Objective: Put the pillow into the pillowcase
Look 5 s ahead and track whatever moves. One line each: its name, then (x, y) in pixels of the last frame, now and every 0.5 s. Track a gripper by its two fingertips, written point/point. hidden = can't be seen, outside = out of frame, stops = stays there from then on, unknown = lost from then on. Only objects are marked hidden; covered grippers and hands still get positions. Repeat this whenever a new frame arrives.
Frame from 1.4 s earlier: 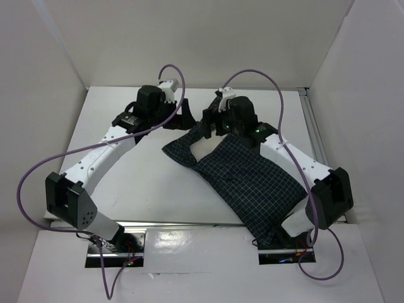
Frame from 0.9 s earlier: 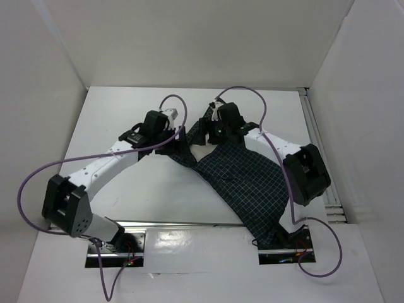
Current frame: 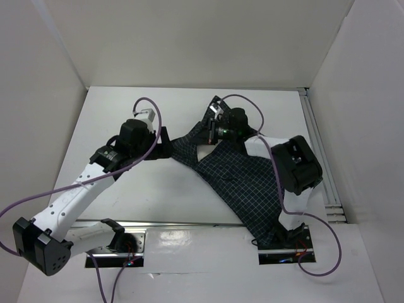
dark checked pillowcase: (243, 170) (243, 170) (243, 170) (244, 170) (245, 169) (245, 169) (245, 169) (245, 169) (242, 169) (238, 170) (213, 164)
robot's left gripper: (155, 150)/(174, 149) (162, 151)/(181, 150) (187, 160)/(204, 162) (199, 157)/(199, 157) (194, 166)/(194, 166) (192, 178)/(192, 179) (186, 123)/(206, 126) (186, 122)/(203, 121) (202, 120)/(216, 118) (212, 123)/(212, 123) (174, 116)/(174, 116)
robot's right gripper: (190, 141)/(191, 141) (221, 147)/(221, 147) (223, 132)/(239, 133) (230, 118)/(246, 117) (241, 118)/(241, 118) (242, 106)/(243, 106) (255, 110)/(274, 116) (298, 142)/(312, 160) (301, 153)/(309, 172) (285, 153)/(298, 167) (244, 138)/(262, 148)

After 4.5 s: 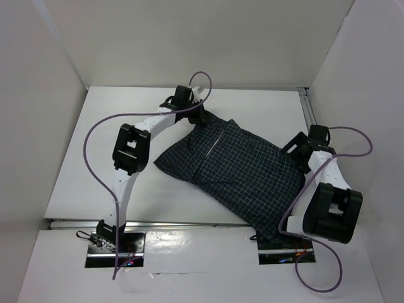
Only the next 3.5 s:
dark checked pillowcase: (238, 170) (211, 164) (204, 162) (214, 113) (212, 126) (198, 171) (201, 135) (208, 103)
cream pillow: (246, 175) hidden hidden (231, 71) (222, 127) hidden hidden hidden
robot's left gripper: (210, 123)/(210, 123) (174, 116)/(174, 116) (175, 117)/(175, 117) (176, 78)/(176, 78) (158, 85)/(158, 85) (153, 165)/(153, 165) (167, 74)/(167, 74) (149, 171)/(168, 165)
robot's right gripper: (283, 152)/(296, 167) (247, 136)/(264, 146) (264, 142)/(279, 155) (267, 96)/(268, 96) (268, 97)/(270, 98) (246, 173)/(247, 173) (252, 70)/(254, 70) (232, 167)/(250, 169)

